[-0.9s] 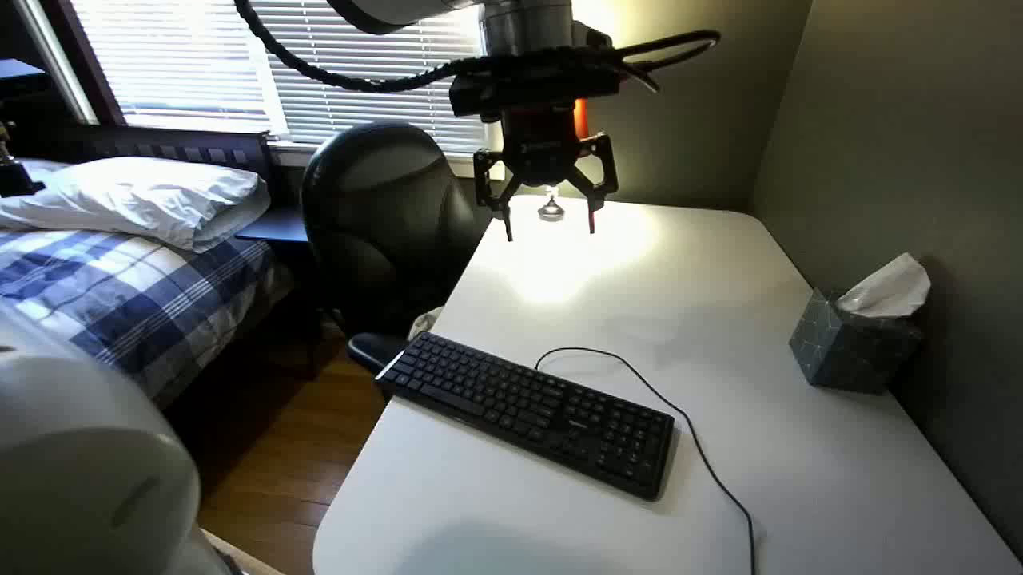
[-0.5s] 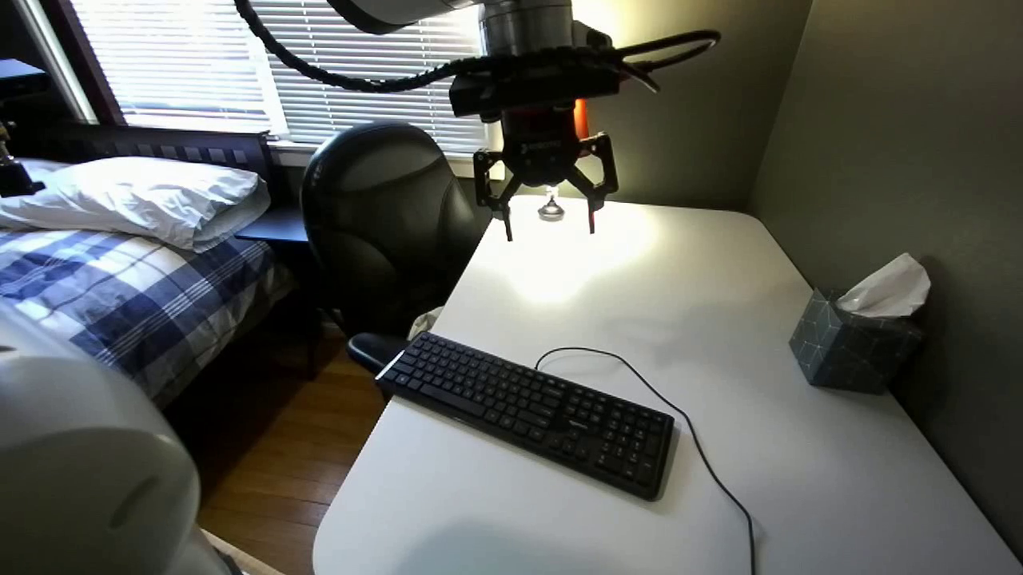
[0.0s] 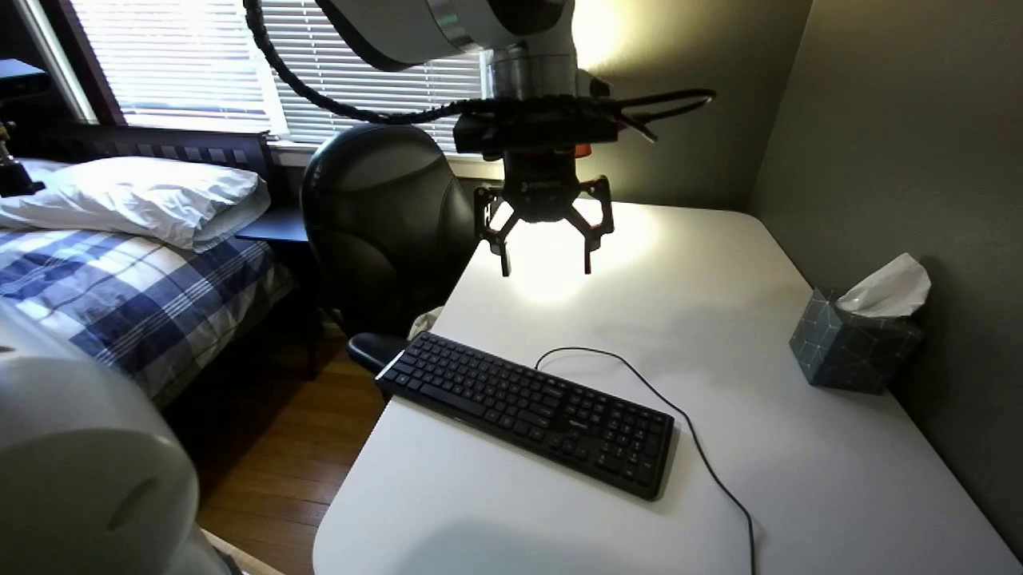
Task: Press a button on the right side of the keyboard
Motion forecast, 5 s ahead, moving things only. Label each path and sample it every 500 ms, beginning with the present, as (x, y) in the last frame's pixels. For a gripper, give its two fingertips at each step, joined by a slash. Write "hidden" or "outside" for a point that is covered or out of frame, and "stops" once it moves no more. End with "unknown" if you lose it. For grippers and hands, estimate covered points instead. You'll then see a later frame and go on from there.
gripper: (587, 269)/(513, 273) (590, 332)/(516, 328) (589, 365)/(518, 359) (589, 384)/(519, 375) (580, 399)/(517, 386) (566, 411)/(540, 404) (558, 411)/(558, 411) stops

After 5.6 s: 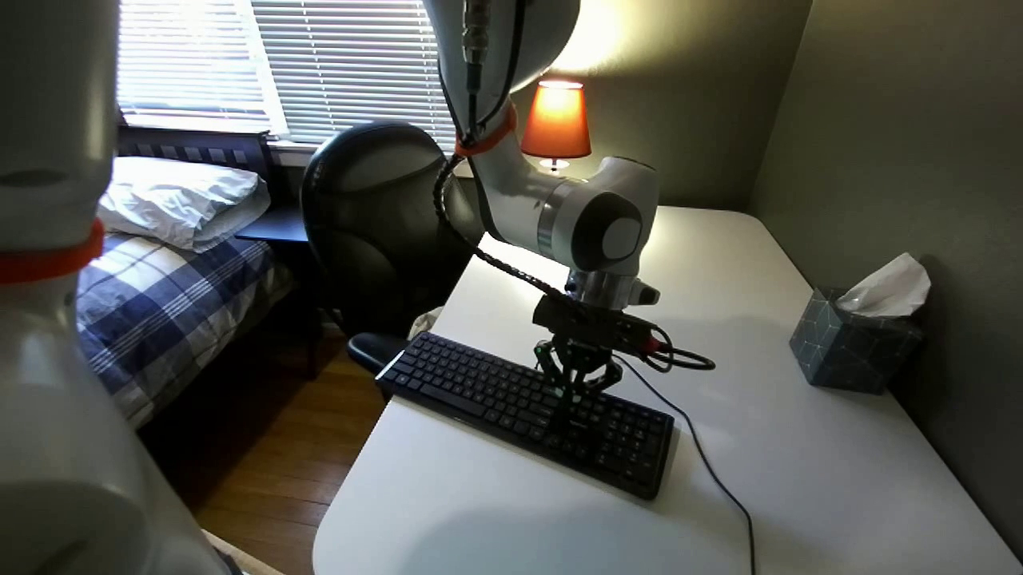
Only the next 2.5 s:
gripper: (565, 412)/(565, 412) (565, 412)/(564, 412) (566, 412)/(566, 412) (567, 411)/(566, 411) (574, 395)/(561, 391) (608, 371)/(558, 361)

